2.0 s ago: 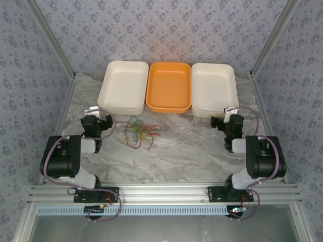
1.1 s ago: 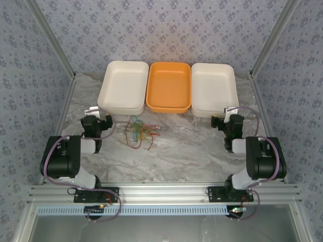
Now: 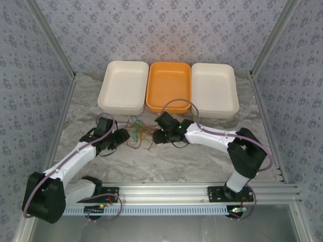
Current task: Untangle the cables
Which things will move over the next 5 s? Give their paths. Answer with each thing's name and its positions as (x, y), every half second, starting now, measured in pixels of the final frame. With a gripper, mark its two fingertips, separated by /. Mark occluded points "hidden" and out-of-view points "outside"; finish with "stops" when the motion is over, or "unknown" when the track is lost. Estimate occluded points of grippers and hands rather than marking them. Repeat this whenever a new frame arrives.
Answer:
red cable: (134, 135) (134, 135) (134, 134) (133, 134) (133, 133) (133, 132) (133, 130) (138, 127) (144, 121) (146, 118) (156, 134)
red cable: (150, 133) (150, 132) (150, 132) (150, 131) (155, 130) (176, 125) (189, 125) (196, 127) (202, 129) (203, 130) (198, 132)
green cable: (136, 130) (136, 130) (137, 130) (137, 131) (142, 131) (163, 131) (176, 132) (181, 132) (183, 131) (181, 132) (180, 132)
green cable: (139, 127) (139, 127) (139, 127) (139, 127) (143, 127) (166, 126) (180, 126) (184, 127) (187, 126) (186, 127) (185, 128)
yellow cable: (145, 135) (145, 135) (146, 135) (147, 134) (152, 134) (174, 134) (187, 136) (191, 137) (193, 139) (193, 140) (194, 142)
yellow cable: (138, 135) (138, 135) (139, 134) (141, 133) (145, 132) (166, 131) (180, 131) (182, 132) (180, 132) stops
robot's left gripper: (119, 141)/(127, 136) (127, 144)/(133, 138) (131, 133)/(132, 133) (132, 135)/(132, 135) (125, 135)/(125, 135) (114, 131)/(114, 131) (117, 131)/(117, 131) (129, 128)/(130, 128) (138, 119)/(139, 118) (145, 117)/(145, 117) (133, 119)/(136, 117)
robot's right gripper: (157, 138)/(165, 136) (146, 133)/(156, 133) (154, 132)/(162, 132) (149, 124)/(157, 131) (159, 125)/(160, 125) (180, 120)/(181, 120) (193, 124)/(193, 124) (197, 125)/(206, 129) (177, 127)/(187, 131) (161, 123)/(166, 128) (186, 115)/(186, 115)

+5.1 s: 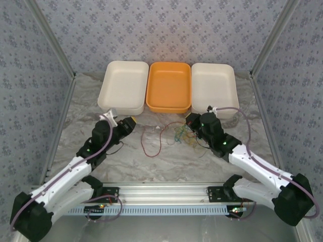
red cable: (158, 138) (158, 138) (158, 138) (158, 139) (138, 129) (133, 126) (136, 125) (130, 121) (122, 127) (134, 130) (159, 130)
red cable: (197, 133) (198, 133) (198, 134) (199, 135) (201, 135) stops
green cable: (185, 128) (186, 128) (186, 128) (187, 128) (190, 127) stops
yellow cable: (179, 133) (180, 133) (180, 133) (180, 133) (181, 132) (182, 132) (182, 132) (185, 132) (186, 132) (188, 132) (190, 132)
robot's left gripper: (133, 121)/(135, 119) (128, 136)/(134, 132) (134, 155)/(140, 150) (137, 151)/(138, 150) (117, 128)/(118, 128) (121, 123)/(121, 122) (125, 115)/(126, 115) (123, 113)/(123, 113) (95, 125)/(95, 125) (95, 134)/(95, 134) (107, 129)/(112, 119)
robot's right gripper: (188, 116)/(188, 116) (196, 123)/(196, 123) (208, 126)/(208, 127) (206, 129)/(207, 129) (215, 131)/(215, 131) (195, 126)/(203, 130) (164, 125)/(172, 136) (153, 124)/(153, 134) (154, 117)/(154, 117) (164, 109)/(164, 110) (176, 95)/(176, 95)

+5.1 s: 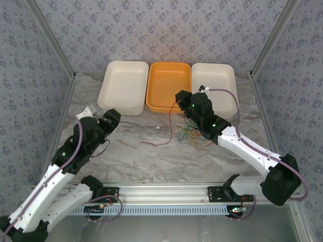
red cable: (164, 130) (168, 133) (171, 133) (167, 121) (138, 108) (107, 73) (115, 74) (125, 83) (130, 88) stops
robot's left gripper: (112, 120)/(118, 112) (165, 113)/(176, 121) (177, 112)/(183, 118) (172, 112)/(172, 112) (138, 90)/(138, 90) (91, 51)/(91, 51) (107, 60)/(107, 60) (119, 76)/(120, 76) (117, 86)/(125, 77) (106, 80)/(117, 71) (155, 135)/(165, 135)
robot's right gripper: (178, 93)/(178, 93) (183, 97)/(184, 97) (184, 98)/(184, 98) (203, 96)/(205, 102) (196, 102)/(200, 109) (176, 125)/(183, 129) (184, 131)/(191, 135) (186, 132)/(194, 136) (187, 132)/(195, 136) (201, 125)/(210, 129) (203, 126)/(211, 130)

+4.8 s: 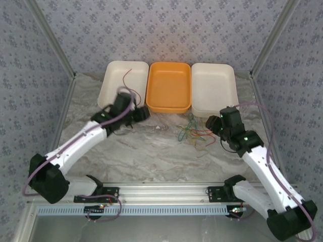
red cable: (203, 135) (203, 135) (204, 135) (205, 131) (209, 120) (211, 118) (209, 120) (204, 124) (201, 125) stops
green cable: (185, 131) (187, 131) (187, 130) (183, 128) (169, 123) (154, 111) (149, 98) (151, 98) (153, 104) (155, 110) (159, 112)
yellow cable: (197, 144) (198, 144) (198, 144) (197, 142) (192, 139) (194, 137) (198, 139) stops
robot's left gripper: (138, 115)/(147, 112) (173, 137)/(184, 137) (177, 135)/(186, 136) (173, 133)/(173, 133) (142, 120)/(142, 120) (126, 110)/(127, 110) (131, 102)/(131, 102) (132, 99)/(133, 99) (135, 103)/(135, 103) (139, 109)/(139, 109) (137, 111)/(137, 111)
robot's right gripper: (210, 122)/(218, 126) (202, 129)/(210, 134) (201, 132)/(206, 136) (206, 128)/(206, 128) (214, 119)/(214, 119) (221, 112)/(221, 113) (210, 118)/(211, 119) (191, 121)/(203, 122) (177, 124)/(194, 115) (177, 107)/(194, 99) (190, 96)/(191, 96)

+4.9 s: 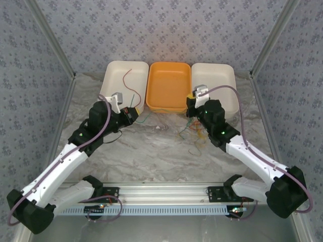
green cable: (159, 111) (159, 113) (156, 116) (167, 110) (175, 109) (177, 111) (186, 107) (206, 86) (210, 86) stops
robot's left gripper: (138, 111)/(138, 111) (126, 116)/(126, 116) (121, 113)/(121, 112) (145, 82)/(145, 82) (157, 89)/(158, 89) (162, 93)/(162, 93) (153, 88)/(161, 88) (137, 106)/(152, 105) (160, 132)/(173, 134) (165, 135)/(175, 136) (176, 138)/(181, 138)
robot's right gripper: (189, 96)/(189, 95) (212, 96)/(212, 96) (208, 110)/(208, 110) (208, 108)/(220, 108) (184, 111)/(197, 101) (173, 118)/(182, 108) (175, 110)/(176, 110) (201, 81)/(202, 81) (205, 82)/(213, 84) (207, 92)/(216, 94) (210, 124)/(220, 130)

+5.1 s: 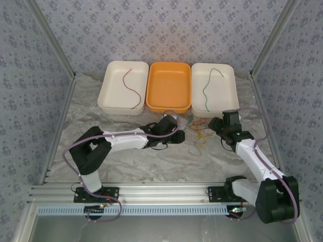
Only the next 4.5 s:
red cable: (201, 125) (201, 125) (202, 125) (199, 124) (195, 123) (191, 123) (187, 123) (183, 120) (180, 120) (168, 117)
green cable: (187, 127) (188, 126) hidden hidden hidden hidden (143, 133) stops
yellow cable: (198, 141) (198, 141) (198, 141) (183, 141) (169, 142) (159, 143) (157, 145) stops
yellow cable: (195, 132) (195, 132) (198, 132) (182, 133) (166, 134) (155, 136) (152, 137) stops
robot's left gripper: (177, 137)/(183, 137) (185, 127)/(195, 128) (187, 124)/(197, 127) (194, 128)/(194, 128) (161, 131)/(162, 130) (145, 128)/(148, 128) (159, 124)/(168, 125) (170, 130)/(178, 133) (175, 131)/(175, 131) (148, 120)/(149, 120)
robot's right gripper: (213, 123)/(222, 130) (208, 123)/(213, 129) (212, 124)/(212, 124) (214, 122)/(214, 122) (209, 120)/(210, 120) (199, 118)/(200, 118) (192, 116)/(192, 116) (188, 116)/(188, 116) (190, 117)/(190, 117) (195, 121)/(195, 121)

